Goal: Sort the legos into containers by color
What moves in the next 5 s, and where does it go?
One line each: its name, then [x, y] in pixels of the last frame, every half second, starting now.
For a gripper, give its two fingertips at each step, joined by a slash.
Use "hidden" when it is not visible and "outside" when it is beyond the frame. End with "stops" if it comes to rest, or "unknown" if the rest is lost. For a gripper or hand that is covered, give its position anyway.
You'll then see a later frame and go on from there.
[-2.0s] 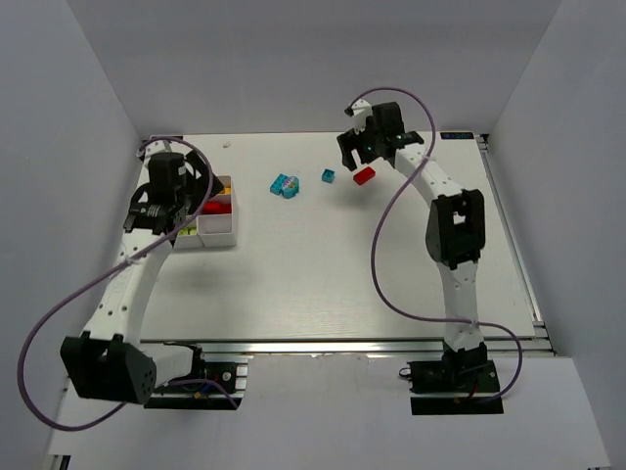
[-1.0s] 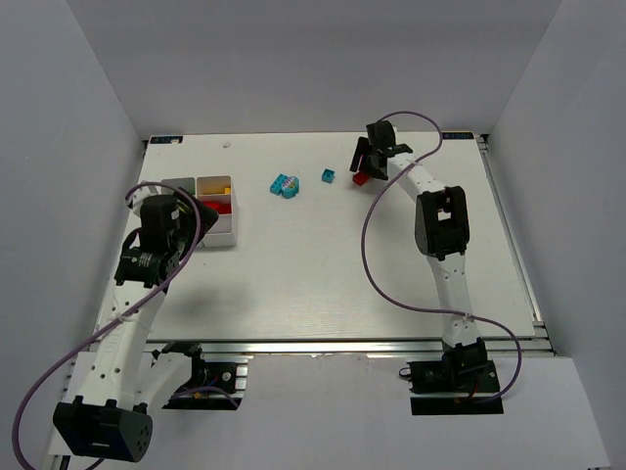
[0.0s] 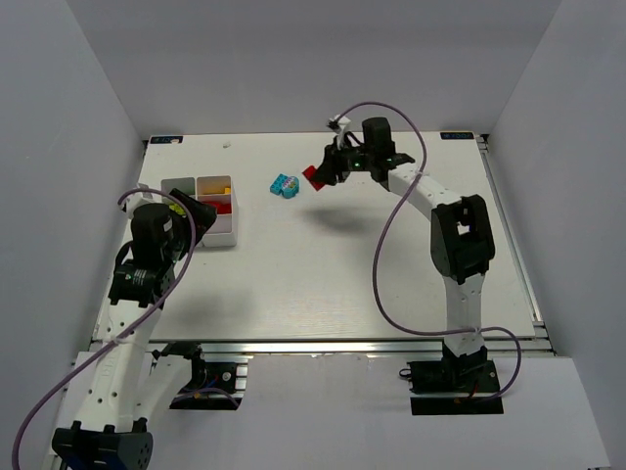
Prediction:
red lego brick: [314, 177] [229, 200] [214, 191] [215, 197] [217, 202] hidden hidden hidden hidden hidden [219, 201]
robot's left gripper: [191, 231]/[212, 207] [183, 236]/[204, 212] [177, 248]/[198, 225] [177, 250]/[199, 226] [177, 250]/[199, 226] [179, 248]/[201, 224] [220, 217]/[226, 212] [283, 196]/[310, 191] [277, 185]/[303, 190] [283, 184]/[303, 189] [288, 187]/[302, 189]
robot's right gripper: [309, 179]/[314, 173] [228, 204]/[228, 193] [213, 196]/[217, 185] [217, 207]/[220, 197] [215, 212]/[219, 197] [206, 203]/[213, 180] [271, 145]/[271, 145] [361, 180]/[373, 173] [369, 183]/[378, 174] stops

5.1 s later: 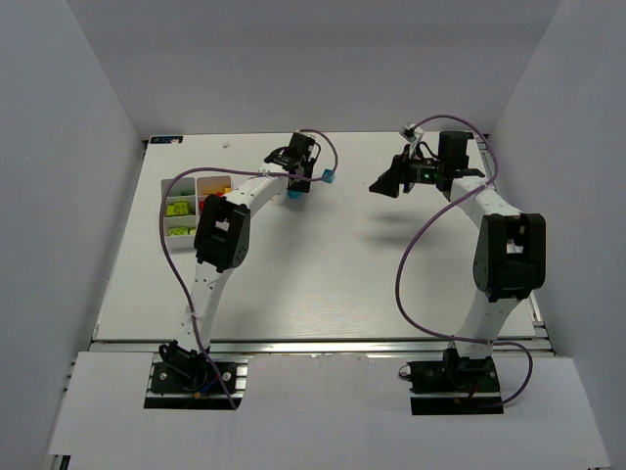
rounded teal lego with printed picture: [294, 189] [258, 206] [226, 218] [215, 215] [217, 215] [218, 223] [219, 230] stops
small square teal lego brick: [328, 175] [328, 175] [328, 175] [328, 175] [328, 175] [328, 175] [328, 175] [328, 175] hidden hidden [315, 191]
robot's left gripper: [289, 187]/[302, 190] [276, 197]/[291, 193] [213, 230]/[216, 213] [209, 224]/[209, 207] [212, 226]/[212, 210] [212, 228]/[212, 205] [212, 206]/[212, 204] [200, 219]/[212, 194] [194, 241]/[206, 215] [194, 246]/[207, 219] [190, 245]/[203, 219]
robot's right gripper: [370, 187]/[379, 179] [370, 188]/[370, 188] [360, 193]/[360, 193] [360, 191]/[360, 191] [360, 191]/[360, 191] [360, 191]/[360, 191] [356, 191]/[358, 188] [314, 179]/[329, 160] [325, 178]/[337, 158] [324, 182]/[331, 171] [325, 195]/[328, 187]

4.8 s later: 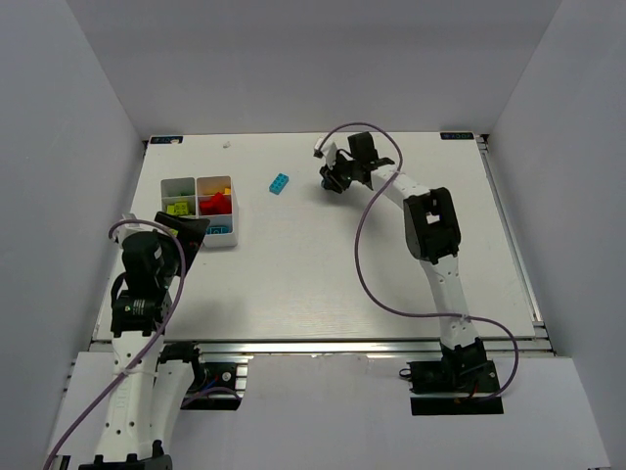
small square teal lego brick: [327, 183] [288, 209] [231, 236] [216, 228] [219, 227] [225, 228] hidden hidden hidden [225, 228] [225, 228]
long teal lego brick: [279, 183] [279, 183] hidden [279, 183] [279, 183] [279, 183] [279, 184] [280, 185] [279, 187] [278, 192] [258, 191]
robot's left gripper: [193, 246]/[205, 220] [180, 245]/[194, 218] [164, 251]/[185, 225] [164, 261]/[186, 235] [163, 259]/[188, 235] [213, 228]/[214, 227] [274, 196]/[300, 196] [271, 179]/[295, 188] [267, 178]/[288, 184] [274, 185]/[284, 187] [260, 183]/[270, 179]
robot's right gripper: [325, 186]/[329, 178] [291, 211]/[290, 201] [230, 244]/[229, 232] [217, 232]/[219, 220] [212, 231]/[216, 211] [270, 188]/[270, 188] [346, 207]/[360, 187] [359, 204]/[373, 185] [362, 202]/[377, 183] [362, 204]/[376, 186] [366, 200]/[366, 200]

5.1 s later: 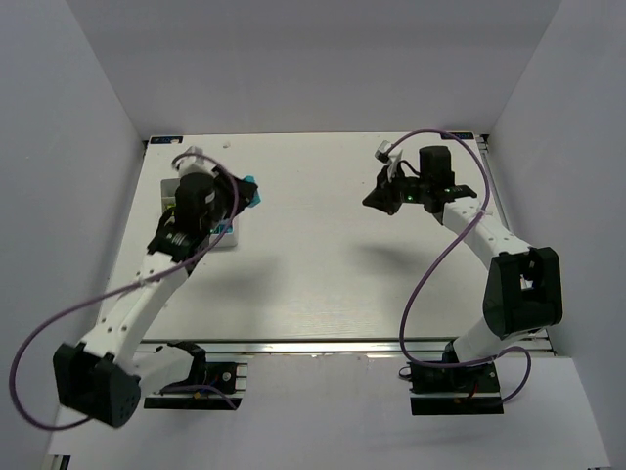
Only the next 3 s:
long teal lego brick: [251, 191] [211, 222] [219, 219] [222, 221] stops
robot's left gripper: [245, 191]/[254, 184] [201, 224]/[204, 212] [212, 221]/[213, 209] [215, 227]/[216, 215] [216, 232]/[217, 220] [213, 235]/[214, 216] [208, 204]/[223, 183]
robot's right gripper: [363, 201]/[363, 201] [360, 203]/[360, 203] [361, 209]/[361, 209] [361, 209]/[361, 209] [361, 209]/[361, 209] [361, 209]/[361, 209] [361, 208]/[379, 189]

